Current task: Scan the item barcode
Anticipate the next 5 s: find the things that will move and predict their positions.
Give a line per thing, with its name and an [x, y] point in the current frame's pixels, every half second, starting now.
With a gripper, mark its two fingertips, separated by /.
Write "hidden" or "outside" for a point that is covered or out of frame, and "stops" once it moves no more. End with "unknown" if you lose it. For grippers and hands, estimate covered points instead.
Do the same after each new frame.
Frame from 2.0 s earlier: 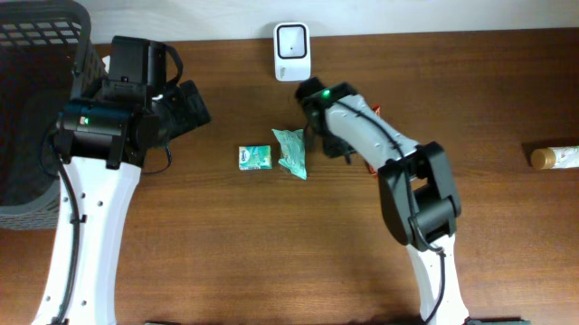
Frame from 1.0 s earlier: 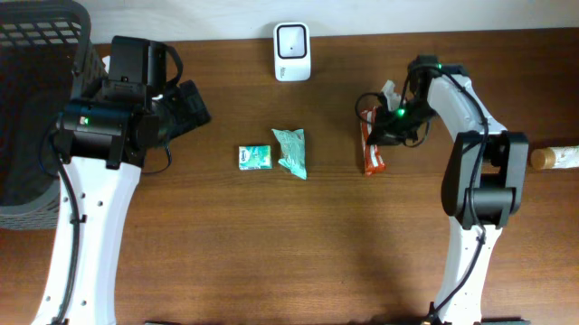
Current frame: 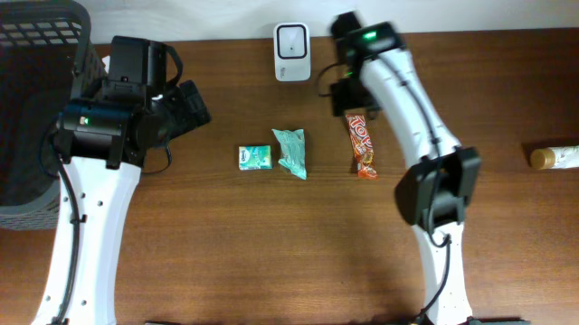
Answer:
red candy bar: [362, 146] [332, 107] [292, 54] [383, 94] [508, 158] [558, 184] stops
mint green pouch: [291, 153] [291, 153] [291, 153] [291, 153] [291, 153] [291, 153] [291, 153] [291, 153] [296, 150] [319, 141] [341, 147]
right gripper: [338, 114]/[373, 116] [330, 89]/[358, 90] [289, 54]/[302, 53] [386, 85]/[395, 81] [517, 133]/[525, 126] [481, 145]/[488, 134] [333, 133]/[338, 116] [283, 151]/[300, 144] [281, 157]/[301, 155] [325, 133]/[337, 124] [364, 125]/[395, 128]

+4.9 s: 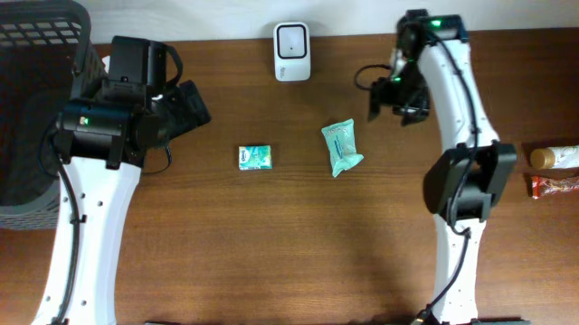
mint green pouch: [341, 147] [341, 147] [302, 42] [368, 39] [487, 86] [565, 118] stops
right gripper: [371, 119]/[405, 124] [336, 146]/[356, 147] [295, 50]/[307, 48] [363, 41]/[374, 39] [474, 85]/[487, 83] [422, 74]/[448, 97] [248, 129]/[260, 134] [269, 171]/[268, 148] [253, 147]/[267, 149] [261, 131]/[272, 136] [311, 43]/[323, 41]

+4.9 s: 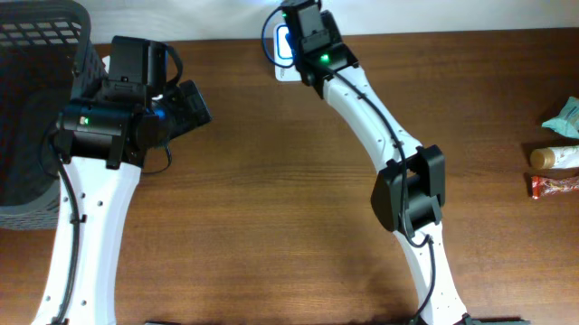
right gripper: [286, 34]/[298, 32] [413, 76]/[425, 76] [540, 117]/[553, 121] [567, 94]/[577, 103] [519, 152]/[520, 176] [470, 209]/[461, 248] [454, 198]/[444, 236] [395, 195]/[448, 190] [400, 195]/[452, 190] [404, 195]/[456, 191] [406, 194]/[459, 191]

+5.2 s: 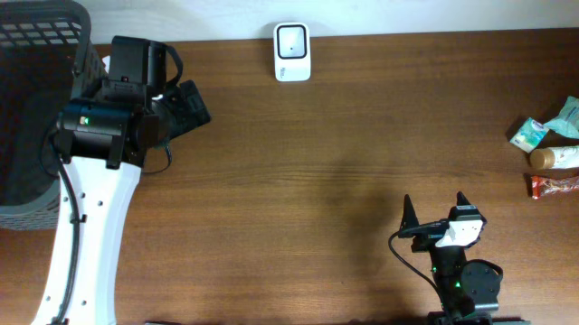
left gripper: [190, 85]/[207, 119] [190, 85]/[207, 119] [195, 130]/[210, 162] [174, 201]/[226, 210] [167, 200]/[219, 207] [154, 202]/[209, 205] [148, 204]/[202, 203] stops

